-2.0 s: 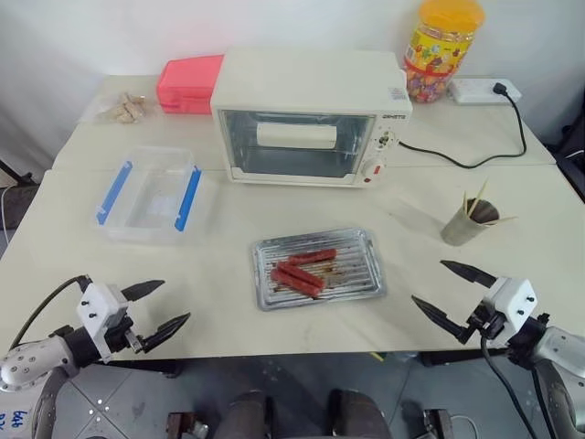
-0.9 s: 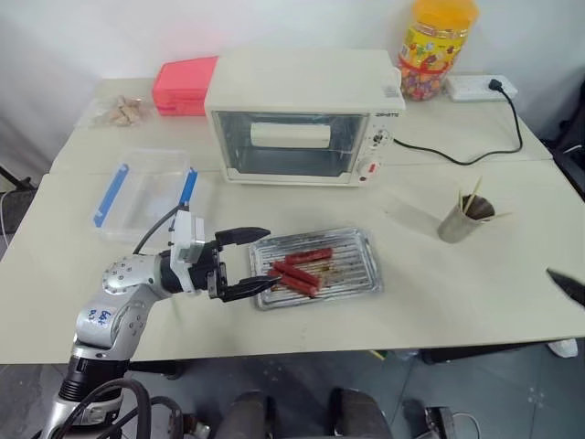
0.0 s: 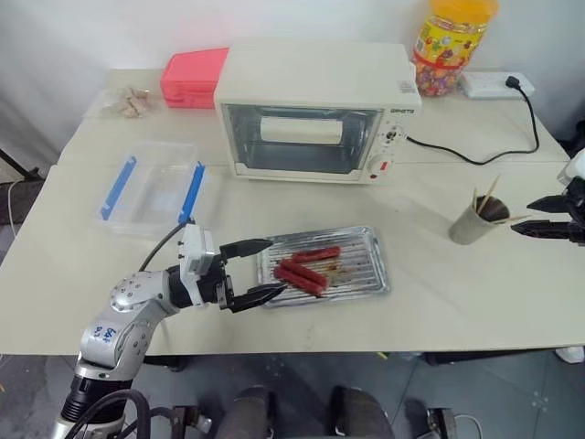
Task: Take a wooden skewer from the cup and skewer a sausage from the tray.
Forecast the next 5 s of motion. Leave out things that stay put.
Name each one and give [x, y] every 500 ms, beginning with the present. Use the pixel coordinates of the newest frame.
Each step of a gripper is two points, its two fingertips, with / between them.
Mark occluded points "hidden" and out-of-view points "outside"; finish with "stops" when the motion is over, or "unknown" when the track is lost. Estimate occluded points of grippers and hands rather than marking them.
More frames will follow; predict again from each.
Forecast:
wooden skewer: [490, 224] [490, 224] [494, 211] [455, 222] [404, 242] [340, 256] [309, 261] [310, 262] [239, 261] [208, 270] [212, 276]
left gripper: [274, 242]/[288, 284] [272, 241]/[289, 282] [270, 236]/[287, 277] [269, 238]/[285, 280] [267, 243]/[282, 286] [281, 242]/[292, 284] [295, 243]/[303, 277] [301, 262]/[305, 270] [230, 265]/[234, 271] [197, 274]/[200, 280] [201, 281]/[205, 286]
right gripper: [526, 207]/[510, 227] [498, 213]/[494, 219] [505, 204]/[505, 208] [473, 212]/[474, 217] [432, 230]/[433, 235] [371, 244]/[371, 249] [335, 250]/[335, 255] [336, 252]/[336, 257] [407, 250]/[403, 284] [335, 263]/[329, 300] [300, 266]/[293, 297]

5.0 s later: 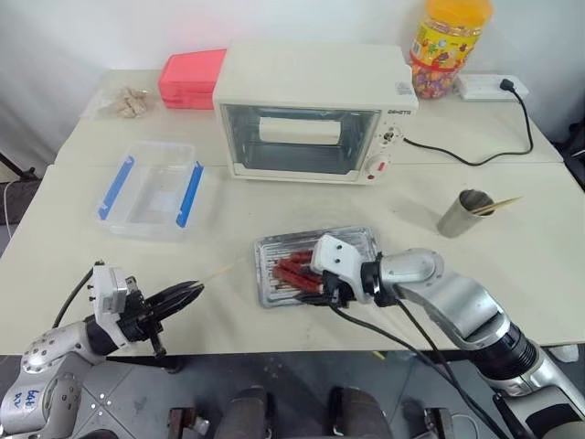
wooden skewer: [212, 276] [218, 272] [234, 275] [258, 282] [279, 287] [283, 287] [288, 286] [291, 286] [294, 286] [296, 287] [305, 286]
red sausage: [297, 283] [293, 281] [308, 280] [333, 279] [354, 278] [354, 282] [354, 286] [358, 290] [357, 286] [350, 283] [347, 282]
left gripper: [201, 281]/[205, 286] [206, 278]/[210, 283] [218, 280]/[222, 286] [237, 284]/[240, 291] [254, 287]/[256, 294] [258, 286]/[260, 293] [263, 285]/[264, 292] [266, 284]/[267, 292] [268, 285]/[270, 292] [270, 286]/[272, 293] [279, 285]/[281, 293]
right gripper: [300, 266]/[293, 297] [295, 270]/[290, 295] [308, 272]/[307, 288] [333, 272]/[335, 285] [353, 272]/[356, 284] [352, 276]/[356, 288] [352, 279]/[356, 291] [356, 284]/[360, 295] [353, 279]/[357, 291] [345, 277]/[350, 288] [333, 278]/[338, 290]

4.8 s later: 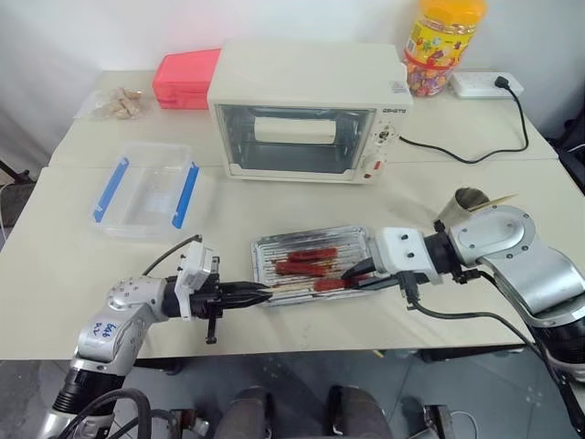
wooden skewer: [298, 287] [316, 284] [319, 284] [318, 284] [317, 283] [316, 282] [319, 281] [299, 282] [194, 230] [154, 190] [160, 190]
red sausage: [345, 284] [351, 280] [356, 280] [359, 281] [358, 281] [355, 279] [353, 279] [327, 277] [212, 212] [168, 170] [172, 176]
left gripper: [271, 287]/[273, 294] [291, 282]/[293, 290] [293, 281]/[296, 290] [292, 282]/[295, 291] [291, 282]/[295, 290] [289, 280]/[293, 289] [292, 279]/[296, 287] [272, 282]/[276, 290] [175, 244]/[181, 248] [143, 206]/[149, 208] [141, 194]/[152, 195]
right gripper: [340, 278]/[345, 289] [323, 279]/[327, 291] [339, 274]/[343, 293] [354, 272]/[358, 294] [356, 275]/[357, 291] [354, 273]/[354, 288] [351, 272]/[351, 288] [361, 265]/[370, 309] [371, 228]/[364, 279] [376, 214]/[358, 265] [377, 216]/[359, 267]

